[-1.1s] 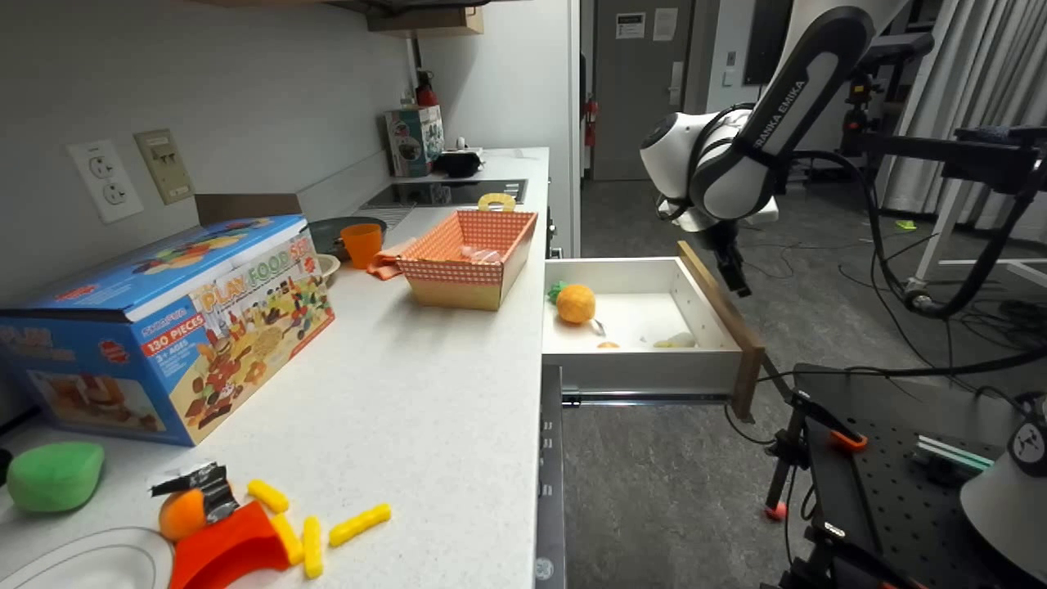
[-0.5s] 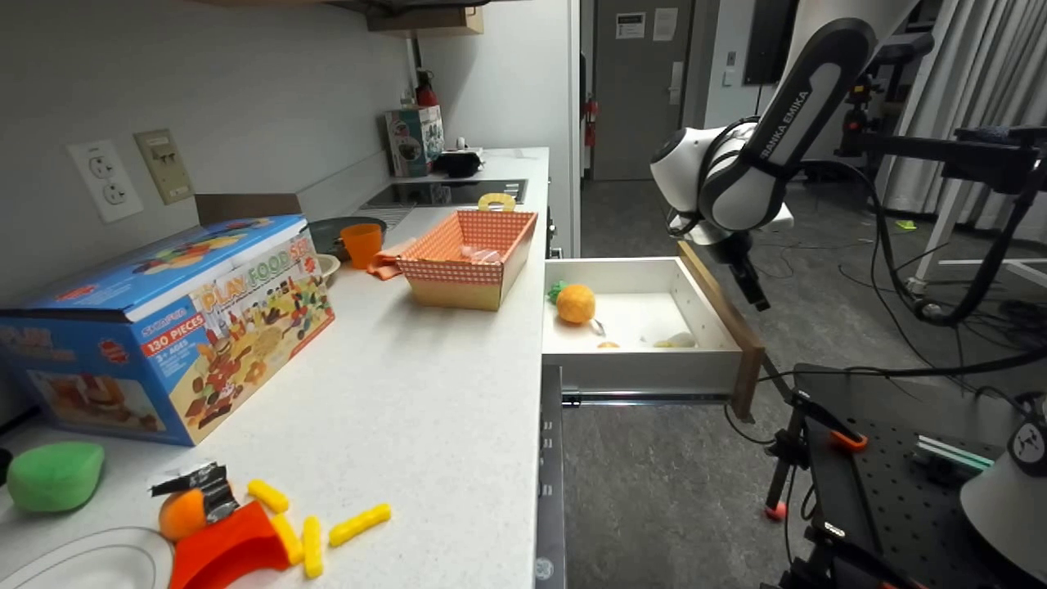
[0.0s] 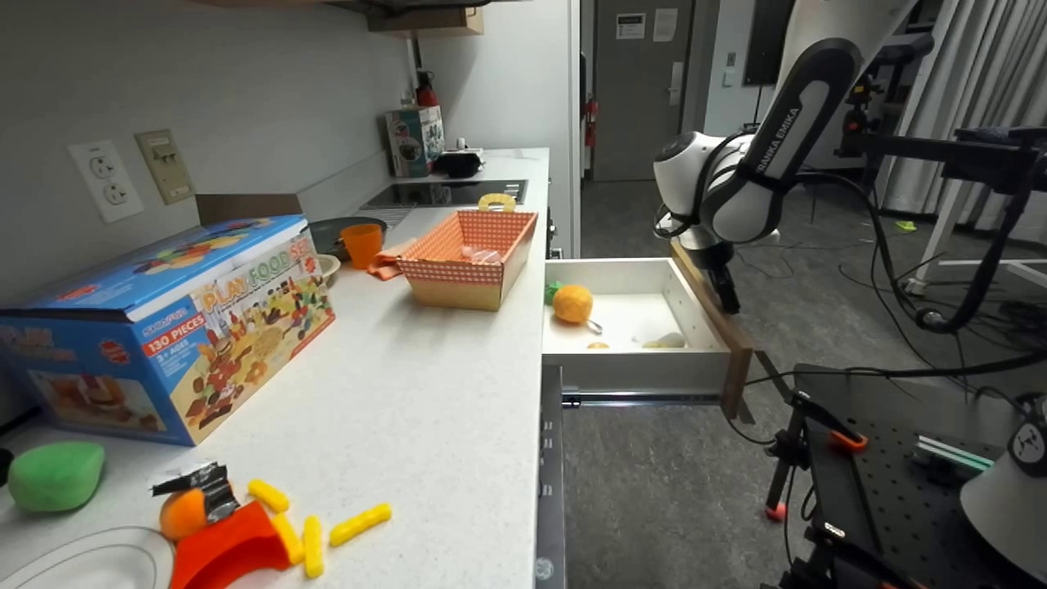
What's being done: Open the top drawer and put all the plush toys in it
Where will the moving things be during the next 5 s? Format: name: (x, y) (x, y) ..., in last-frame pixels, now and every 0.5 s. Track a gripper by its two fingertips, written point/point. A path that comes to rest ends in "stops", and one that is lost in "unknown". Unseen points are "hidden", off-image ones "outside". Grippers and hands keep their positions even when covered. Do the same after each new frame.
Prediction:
white drawer with wooden front: (643, 329) (624, 329) (597, 329) (572, 327) (558, 322) (550, 311) stops
orange pineapple plush toy: (569, 303) (559, 301) (535, 301) hidden hidden hidden hidden hidden hidden hidden hidden
pale yellow plush toy: (664, 342) (640, 342) (599, 342) (556, 344) hidden hidden hidden hidden hidden hidden hidden
small tan toy: (597, 347) (573, 347) hidden hidden hidden hidden hidden hidden hidden hidden hidden
gripper: (721, 284)/(732, 313) (692, 283)/(701, 310) (649, 273)/(655, 301) (607, 271)/(609, 298) (583, 273)/(582, 299) (570, 276)/(567, 299) (583, 254)/(580, 280) (602, 224)/(599, 254) (624, 208)/(620, 244) stops

